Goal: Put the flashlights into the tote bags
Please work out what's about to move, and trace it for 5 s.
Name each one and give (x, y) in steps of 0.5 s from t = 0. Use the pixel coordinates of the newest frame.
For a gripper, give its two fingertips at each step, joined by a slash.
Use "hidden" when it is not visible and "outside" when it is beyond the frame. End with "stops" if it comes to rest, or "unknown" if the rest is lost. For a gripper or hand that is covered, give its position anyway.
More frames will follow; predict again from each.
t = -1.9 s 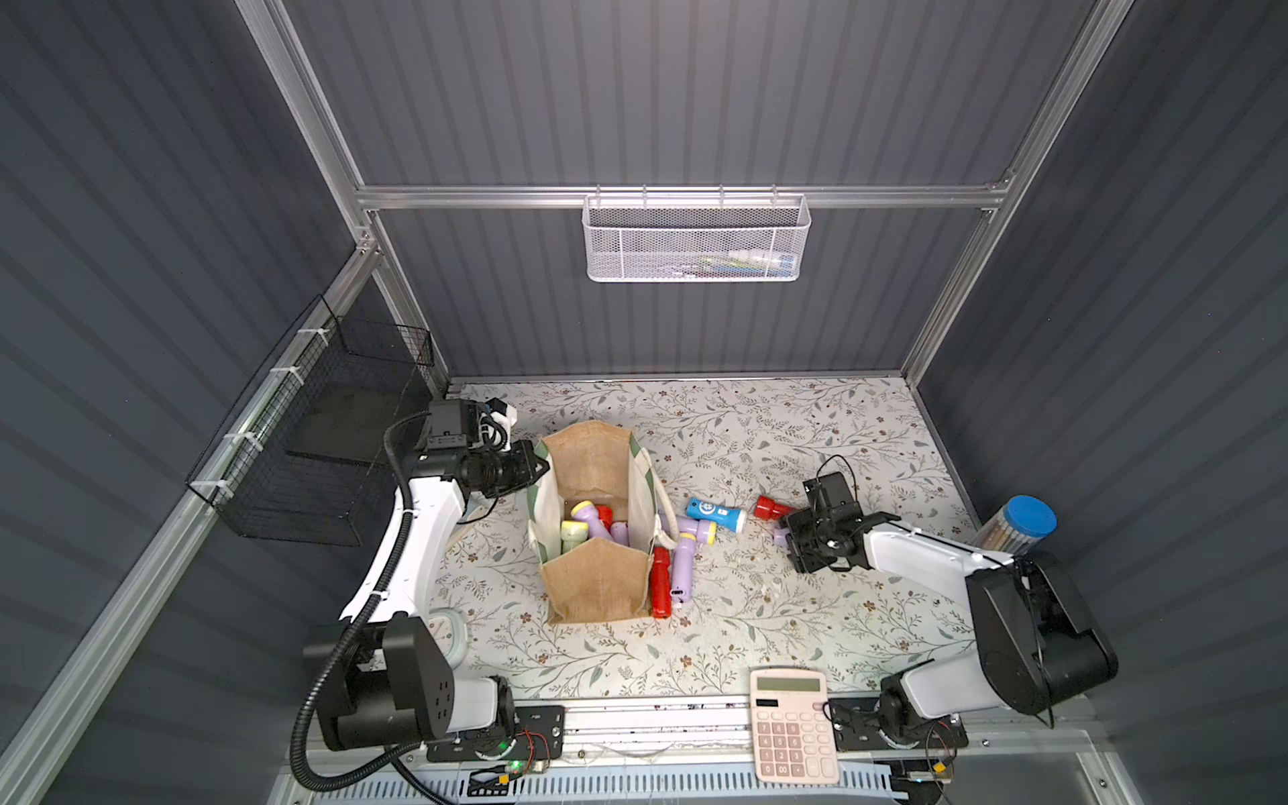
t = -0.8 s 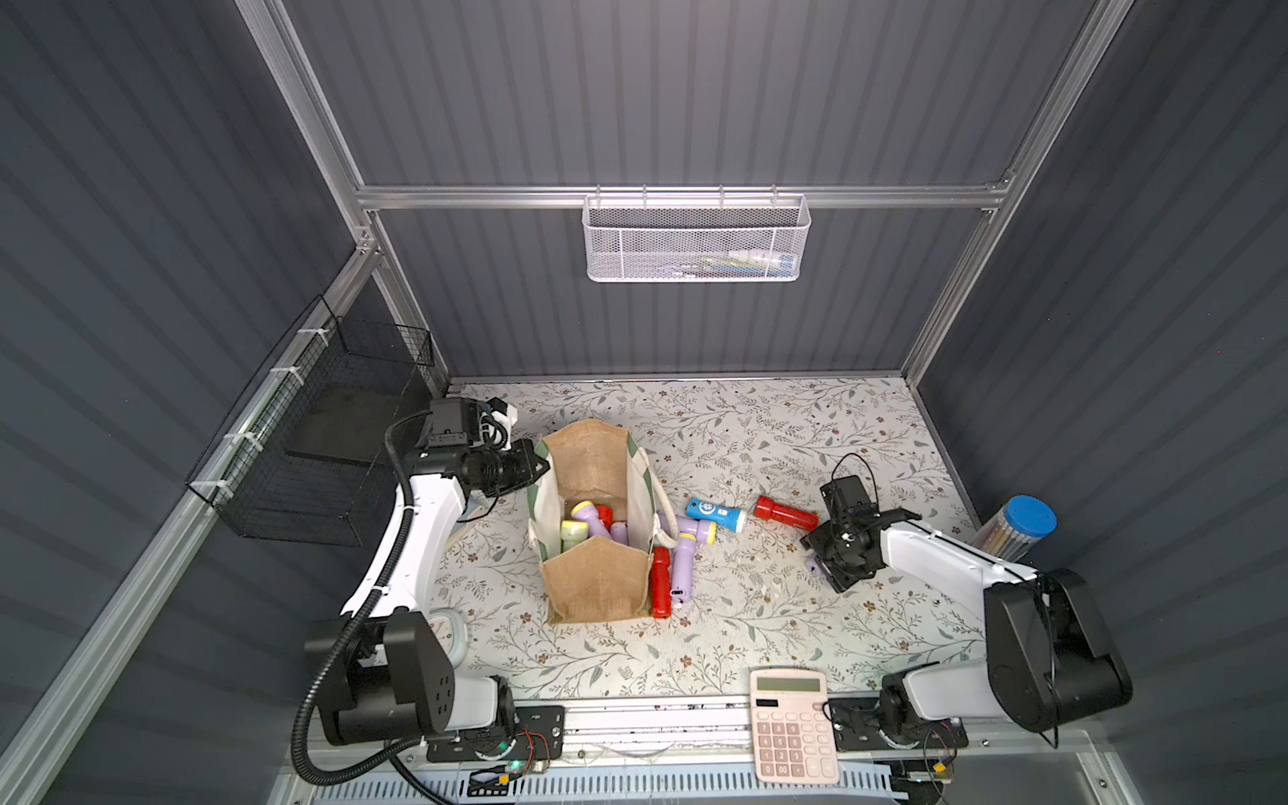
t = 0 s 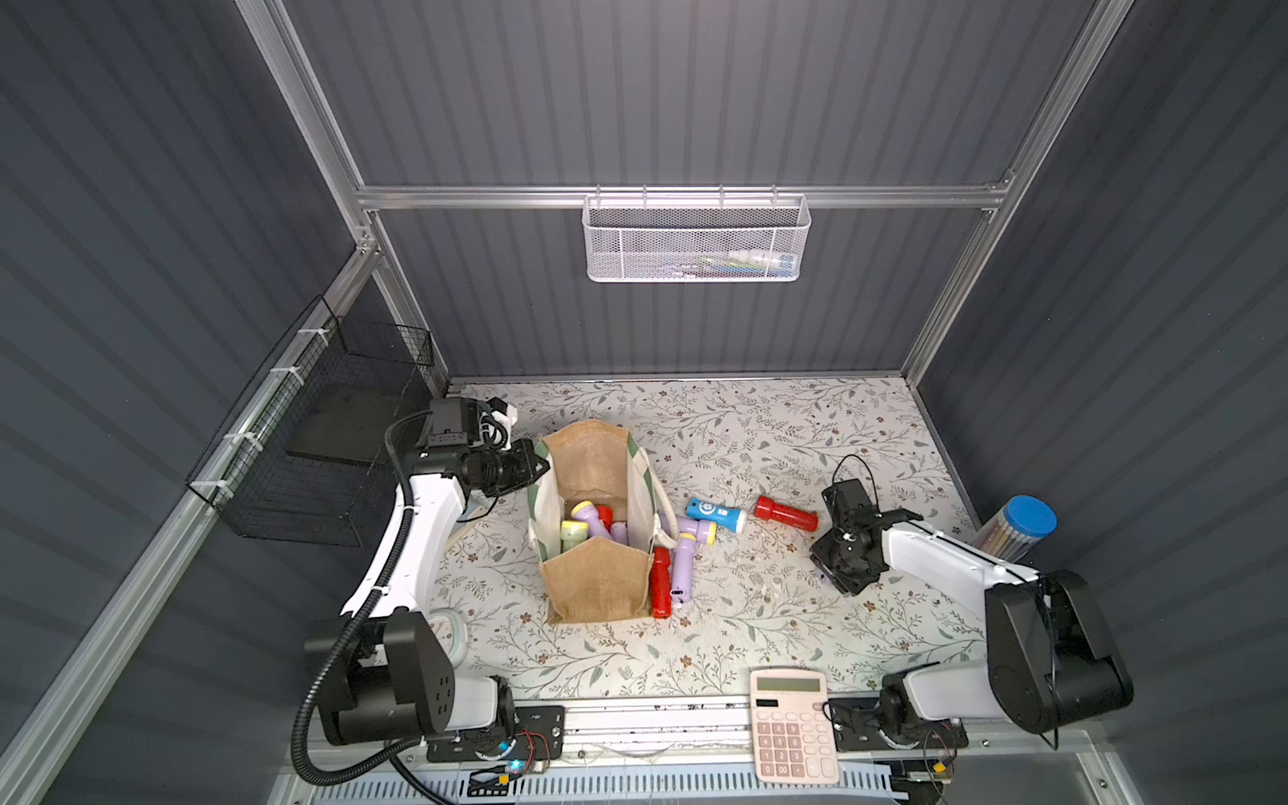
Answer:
purple flashlight with yellow rim: hidden hidden hidden (692, 415) (641, 455) (590, 495) (588, 513) (589, 517) (596, 524) stops
robot's right gripper: (820, 563)/(832, 577) (838, 508)/(851, 522) (780, 448)/(794, 457) (645, 427)/(658, 430) (580, 481)/(593, 481) (575, 528)/(589, 528) (582, 544)/(598, 546) (578, 544)/(601, 546) (573, 522)/(599, 520) (623, 483)/(648, 476) (747, 459)/(775, 469)

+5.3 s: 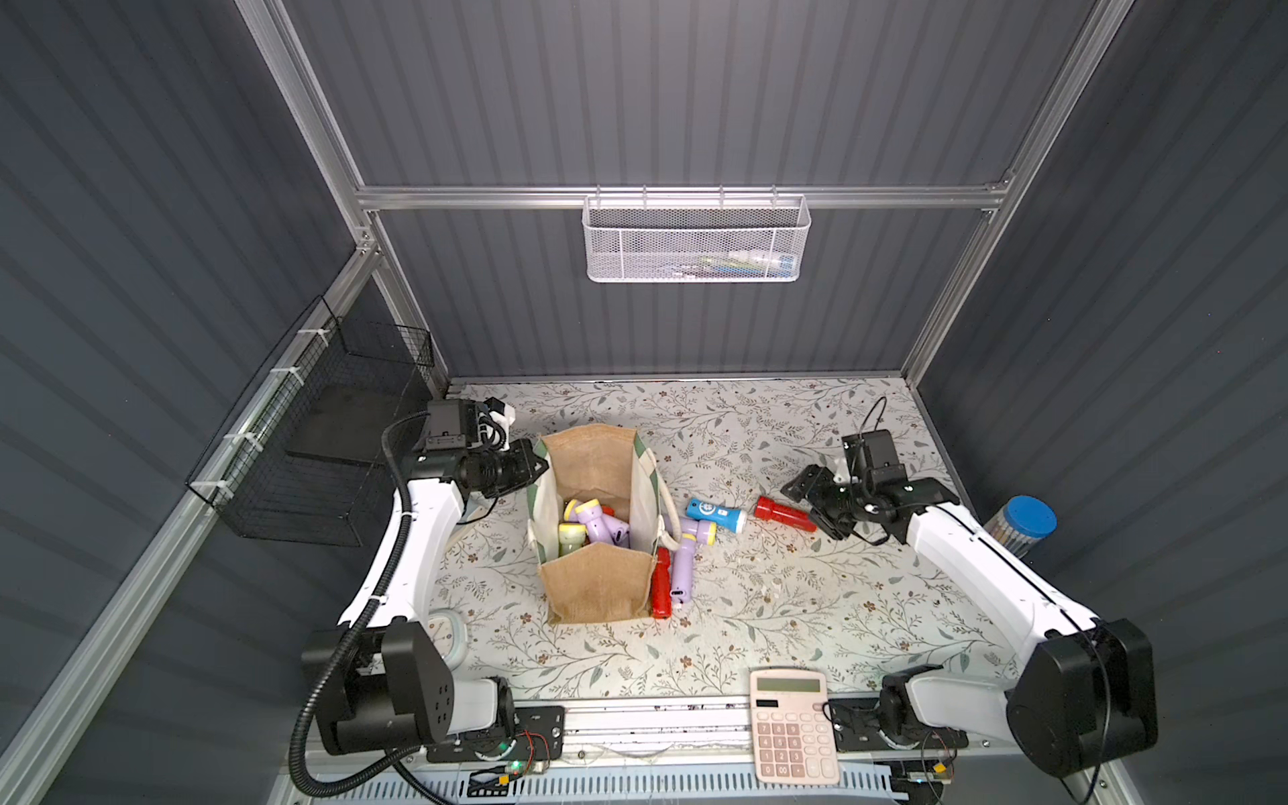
red flashlight: (787, 515) (787, 515) (787, 515) (787, 515) (787, 522) (790, 529) (794, 515) (777, 468) (743, 425) (668, 409) (614, 436)
robot's right gripper: (784, 489)/(808, 513) (800, 499)/(814, 532) (802, 507)/(809, 540) (792, 498)/(797, 528) (788, 508)/(793, 532) (794, 517)/(797, 534) (800, 504)/(807, 520) (796, 456)/(807, 470) (746, 409)/(760, 418) (663, 393)/(676, 398) (584, 419)/(596, 418)

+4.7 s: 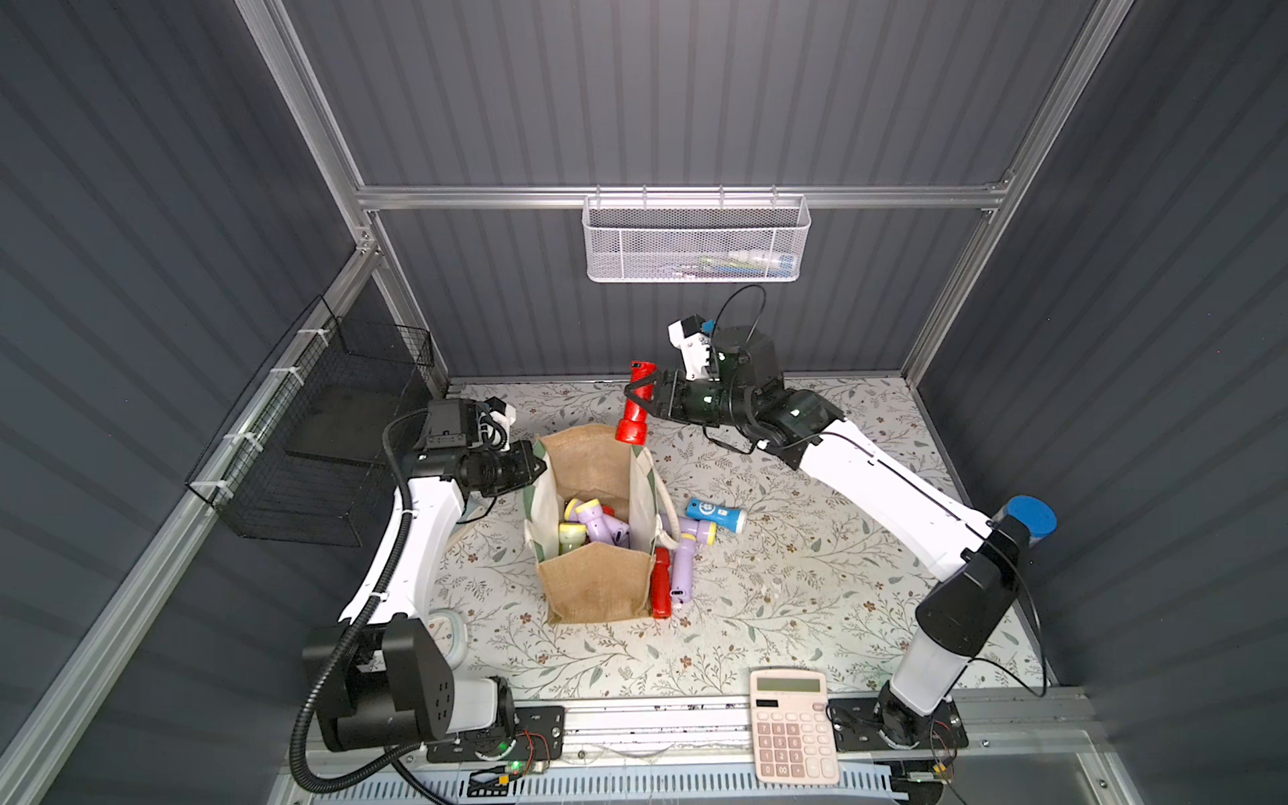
red flashlight: (636, 402) (599, 458) (568, 511) (575, 527) (592, 536) stops
robot's right gripper: (631, 392)/(644, 395) (563, 456)/(577, 454) (553, 504)/(567, 500) (564, 529)/(580, 528) (580, 525)/(596, 524) (598, 540)/(615, 537) (596, 554)/(618, 548) (595, 562)/(624, 553) (607, 532)/(640, 521) (604, 514)/(637, 502) (629, 489)/(661, 480)

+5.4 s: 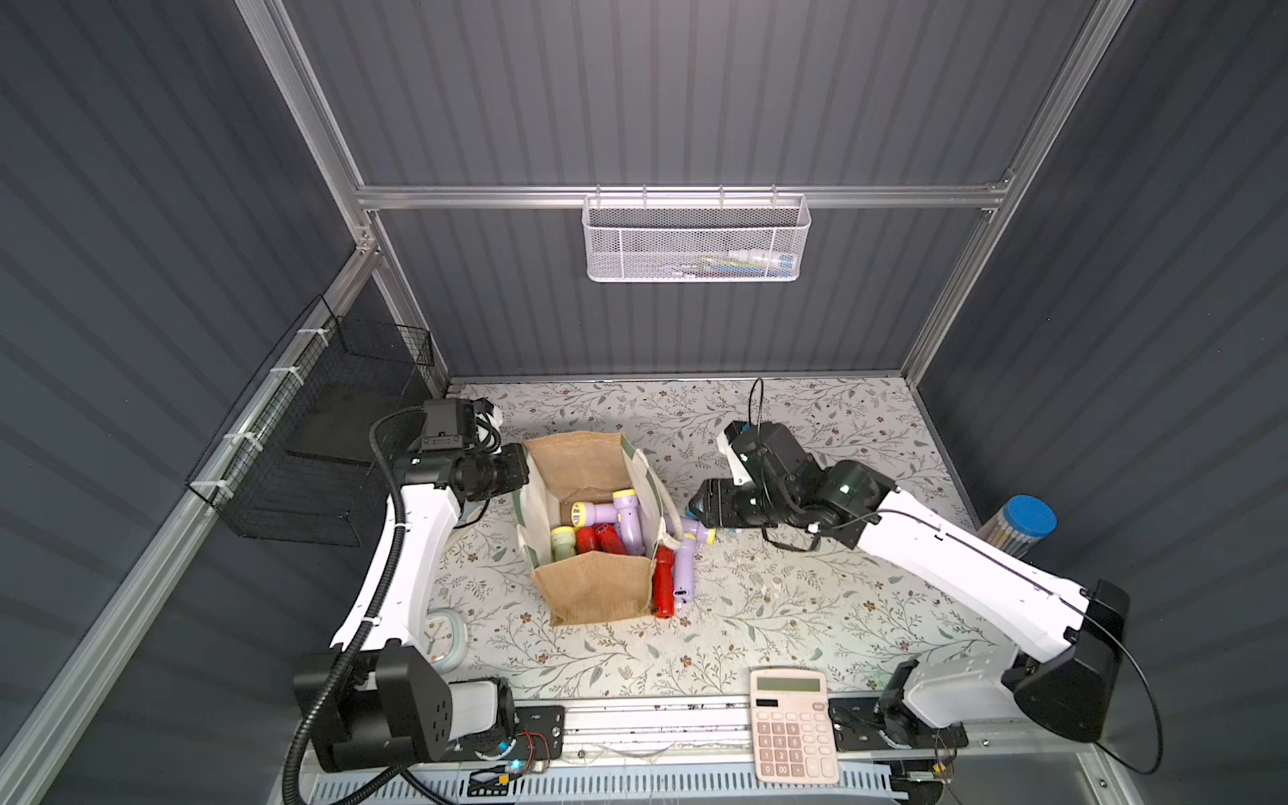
purple flashlight with yellow rim: (684, 568) (684, 568) (684, 568) (687, 568) (694, 568) (700, 569) hidden hidden (712, 439) (619, 444) (574, 476)
robot's right gripper: (692, 507)/(721, 507) (673, 551)/(697, 552) (673, 571)/(697, 572) (677, 578)/(701, 578) (684, 582)/(707, 581) (690, 586)/(708, 584) (702, 591)/(720, 588) (730, 550)/(750, 549) (706, 454)/(726, 453) (602, 466)/(620, 462) (563, 504)/(580, 500)

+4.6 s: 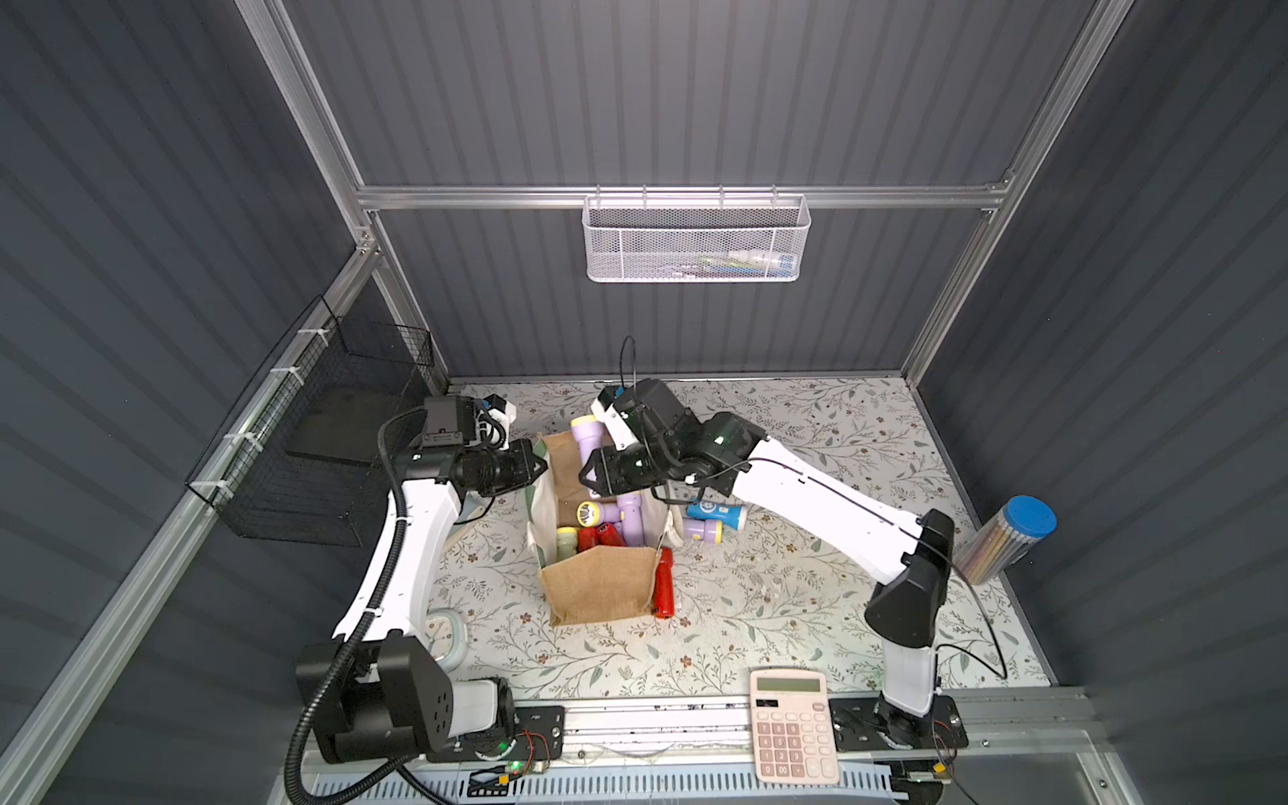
purple flashlight with yellow rim: (592, 451) (567, 485) (567, 499) (570, 509) (571, 513) hidden (567, 521) stops
robot's right gripper: (583, 479)/(601, 475) (562, 511)/(579, 506) (562, 526)/(579, 521) (563, 535)/(580, 531) (561, 535)/(578, 535) (551, 531)/(577, 532) (553, 515)/(581, 513) (571, 486)/(599, 479) (631, 472)/(660, 463) (712, 489)/(741, 489) (729, 525)/(756, 531)

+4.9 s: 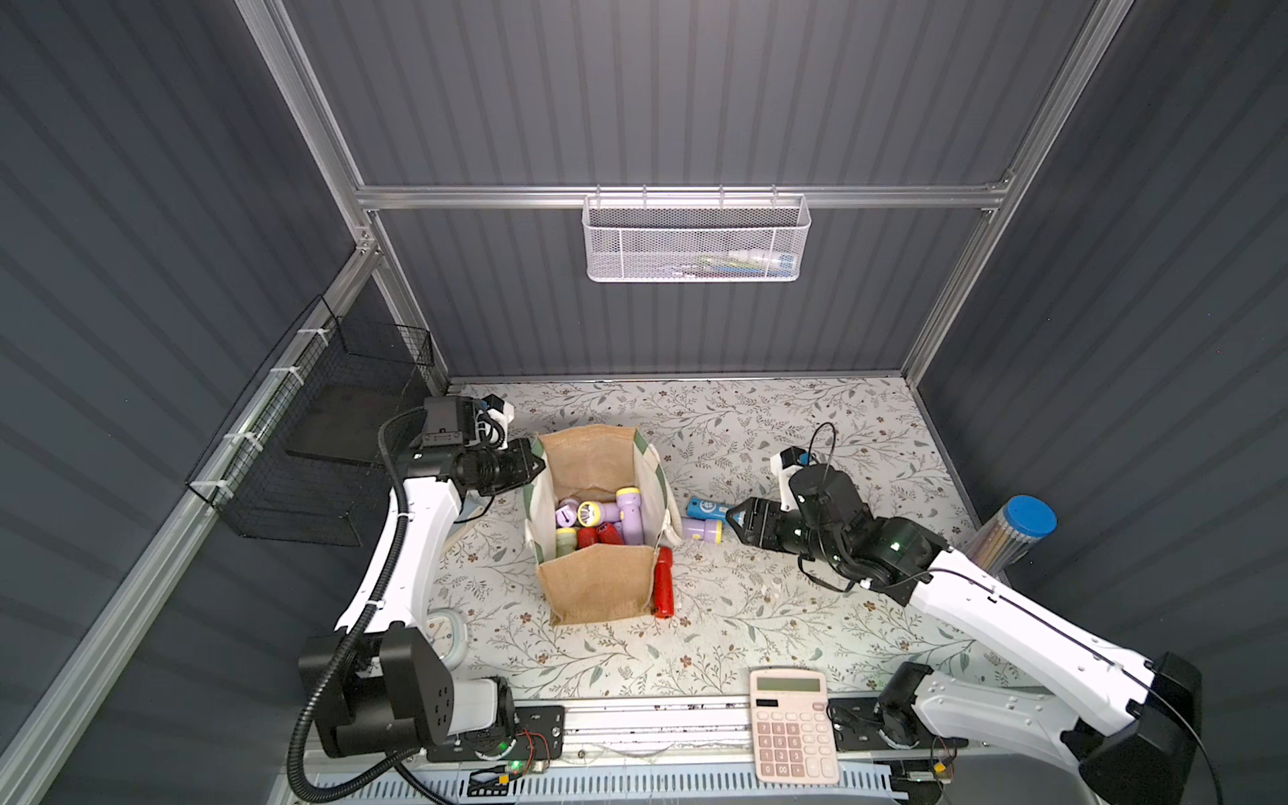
red flashlight: (664, 582) (664, 582) (664, 582) (664, 582) (665, 582) (670, 580) (688, 569) (713, 552) (739, 535) (739, 474) (689, 431)
robot's right gripper: (730, 516)/(758, 521) (724, 555)/(750, 562) (678, 573)/(704, 575) (657, 582)/(683, 581) (654, 595)/(680, 591) (652, 597)/(677, 593) (662, 598)/(679, 595) (685, 597)/(702, 595) (727, 555)/(744, 557) (749, 495)/(766, 499) (680, 448)/(695, 450)

